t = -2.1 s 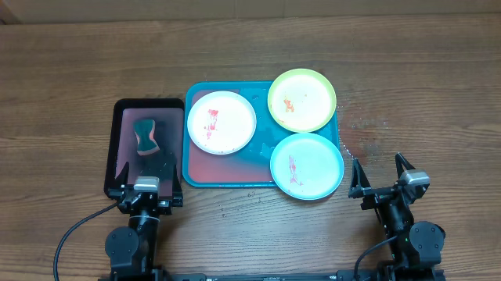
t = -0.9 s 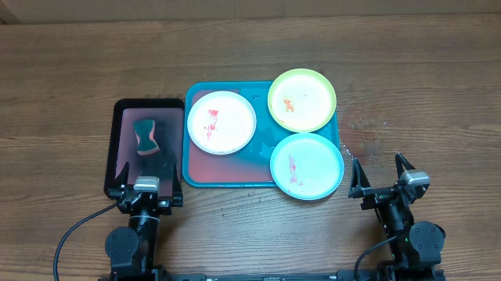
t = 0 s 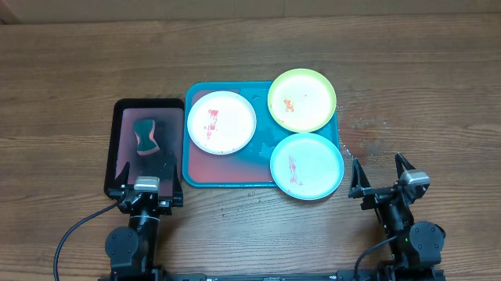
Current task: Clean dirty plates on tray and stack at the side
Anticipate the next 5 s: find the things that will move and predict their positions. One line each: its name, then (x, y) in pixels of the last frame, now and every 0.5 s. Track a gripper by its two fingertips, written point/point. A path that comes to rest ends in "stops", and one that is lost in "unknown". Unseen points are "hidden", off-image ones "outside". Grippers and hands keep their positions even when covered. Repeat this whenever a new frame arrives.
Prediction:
robot's left gripper: (130, 164)/(173, 166) (124, 162)/(171, 165) (120, 136)/(170, 146) (154, 98)/(192, 108) (139, 87)/(178, 86) (98, 85)/(145, 79) (99, 85)/(145, 79) (115, 98)/(152, 93) (140, 121)/(157, 118) (136, 136)/(152, 133) (139, 143)/(149, 141)
robot's right gripper: (355, 159)/(395, 155) (359, 156)/(401, 149) (369, 125)/(415, 121) (355, 93)/(398, 97) (307, 84)/(335, 91) (255, 102)/(269, 104) (255, 122)/(262, 123) (257, 122)/(257, 122) stops

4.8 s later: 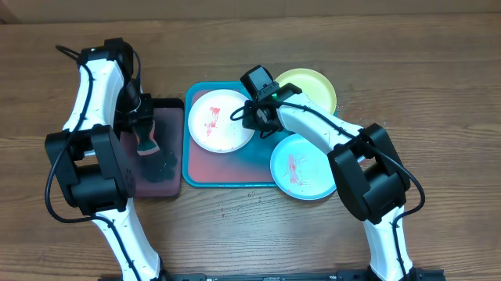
green and pink sponge: (146, 137) (146, 137) (146, 137) (146, 137) (146, 137) (146, 130) (197, 114) (200, 117) (203, 119) (206, 122) (220, 121)
robot's left gripper: (133, 133)/(148, 130) (141, 148)/(151, 146) (128, 136)/(144, 131) (133, 137)/(147, 134) (145, 142)/(149, 141) (147, 132)/(147, 132) (199, 116)/(199, 116) (210, 124)/(210, 124) (239, 123)/(240, 123) (199, 124)/(199, 124) (223, 125)/(223, 125)
robot's right gripper: (257, 122)/(257, 122) (257, 122)/(257, 122) (257, 122)/(257, 122) (257, 122)/(257, 122) (257, 121)/(257, 122) (257, 122)/(257, 122) (261, 131)/(262, 131) (261, 132)/(261, 132) (261, 130)/(261, 130) (259, 128)/(259, 128) (262, 126)/(262, 126)

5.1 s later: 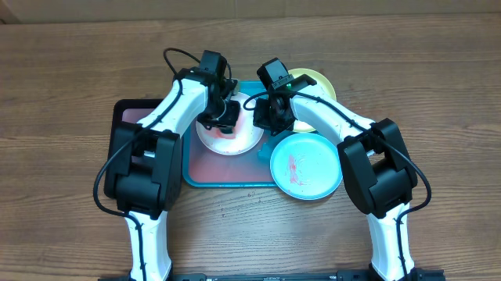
green and pink sponge: (223, 121) (230, 130) (217, 130) (226, 130) (226, 127) (212, 119) (211, 120) (211, 123) (211, 131) (222, 129) (224, 122)
robot's left gripper: (232, 125)/(232, 125) (250, 137)/(250, 137) (197, 125)/(197, 125) (233, 114)/(233, 114) (225, 133)/(226, 133) (200, 119)/(200, 119) (213, 124)/(214, 124) (212, 128)/(213, 128) (214, 136)/(214, 136) (224, 140)/(224, 140) (199, 120)/(199, 120)

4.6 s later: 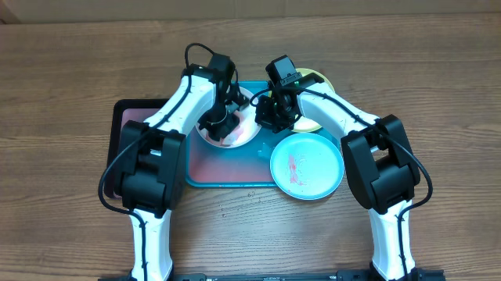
white plate: (229, 117) (229, 117) (229, 118) (227, 120) (226, 124) (227, 121) (227, 125) (227, 122) (230, 123) (235, 129) (235, 121)
green and pink sponge: (225, 128) (224, 121) (225, 114) (224, 116) (213, 124) (227, 113) (214, 128) (230, 118) (199, 94) (171, 78) (166, 79)
robot's left gripper: (221, 132)/(221, 132) (199, 122)/(199, 122) (239, 116)/(240, 116) (215, 117)/(215, 117) (225, 134)/(225, 134) (225, 113)/(225, 113) (217, 135)/(217, 135) (243, 121)/(243, 121) (196, 83)/(196, 83) (170, 75)/(171, 75) (169, 78)/(169, 78)

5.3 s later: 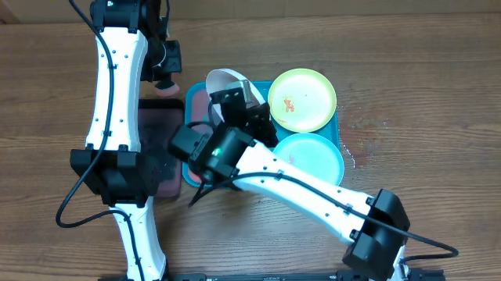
white plate: (236, 101) (229, 100) (229, 108) (230, 114) (340, 64) (370, 102) (382, 118) stops
light blue plate: (307, 166) (307, 166) (307, 166) (307, 166) (307, 166) (307, 166) (307, 166) (307, 166) (307, 166) (308, 165) (268, 150)
robot's left gripper: (166, 78)/(167, 78) (164, 80)/(164, 80) (164, 80)/(164, 80) (164, 81)/(164, 81) (164, 81)/(164, 81) (164, 80)/(164, 80) (164, 80)/(164, 80) (171, 81)/(171, 81) (176, 81)/(176, 81) stops
robot's right gripper: (270, 107)/(270, 107) (260, 104)/(260, 104) (261, 111)/(261, 111) (263, 114)/(264, 114) (373, 80)/(373, 80) (412, 130)/(412, 130) (405, 145)/(414, 152) (361, 132)/(372, 138) (340, 162)/(351, 165) (344, 174)/(345, 174) (310, 162)/(310, 162)

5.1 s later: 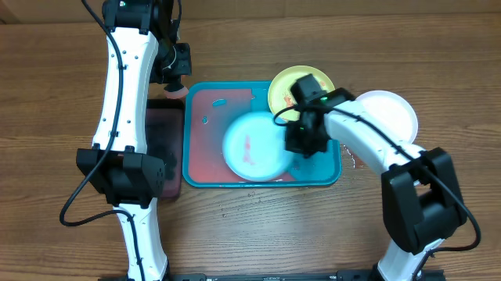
light blue plate: (258, 146) (245, 142) (233, 137) (233, 135) stops
green and pink sponge: (175, 82) (181, 87) (188, 91) (209, 117) (224, 137) (225, 139) (219, 126) (244, 127) (234, 124) (218, 129) (242, 126)
robot's left gripper: (176, 81)/(176, 81) (176, 81)/(176, 81) (190, 93)/(190, 93) (216, 117)/(216, 117) (221, 132)/(221, 132) (237, 148)/(237, 148) (207, 119)/(208, 119) (252, 129)/(252, 129) (228, 119)/(228, 119) (220, 135)/(220, 135) (245, 120)/(246, 120)
robot's right gripper: (294, 150)/(294, 150) (268, 143)/(271, 144) (264, 139)/(270, 141) stops

